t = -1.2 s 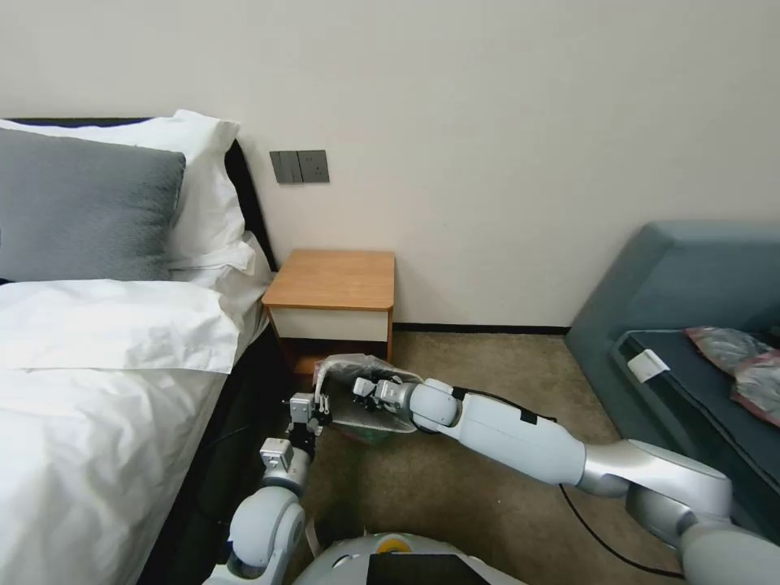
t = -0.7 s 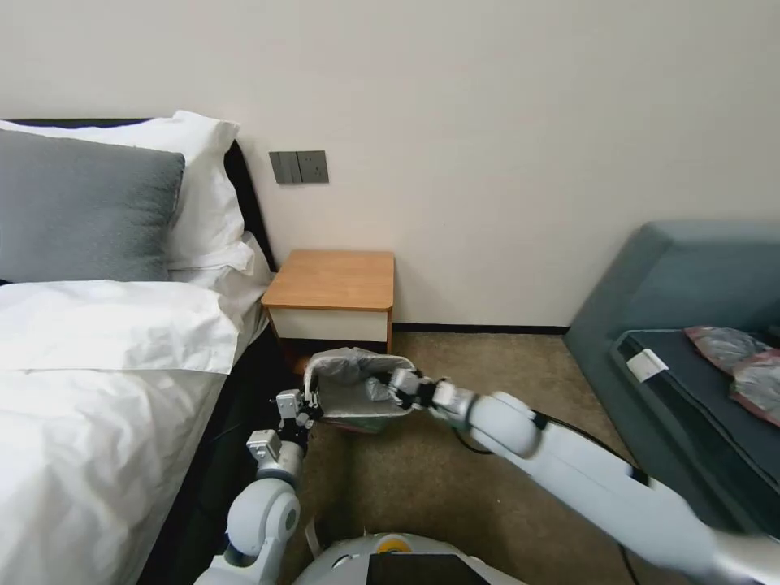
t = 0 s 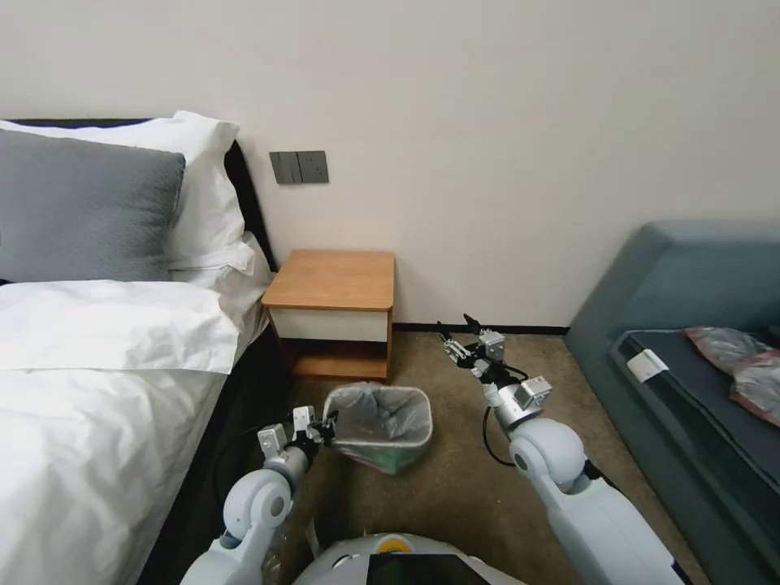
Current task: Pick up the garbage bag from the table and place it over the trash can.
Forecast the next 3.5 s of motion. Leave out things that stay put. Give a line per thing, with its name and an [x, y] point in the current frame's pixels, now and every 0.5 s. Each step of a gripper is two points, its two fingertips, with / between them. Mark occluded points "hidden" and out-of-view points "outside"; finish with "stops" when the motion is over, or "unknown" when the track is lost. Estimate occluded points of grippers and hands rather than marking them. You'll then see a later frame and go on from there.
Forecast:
small rectangular trash can: [378, 427] [379, 439] [383, 442] stops
translucent garbage bag: [378, 425] [379, 438] [383, 442] stops
robot's left gripper: [335, 409]/[336, 409] [337, 423]/[338, 423] [341, 428]/[343, 428] [332, 424]/[350, 420] [295, 383]/[331, 380] [293, 373]/[329, 374] stops
robot's right gripper: [464, 317]/[440, 324] [456, 323]/[419, 335] [451, 330]/[413, 343] [447, 331]/[410, 345] [470, 352]/[429, 359] [482, 367]/[440, 371] stops

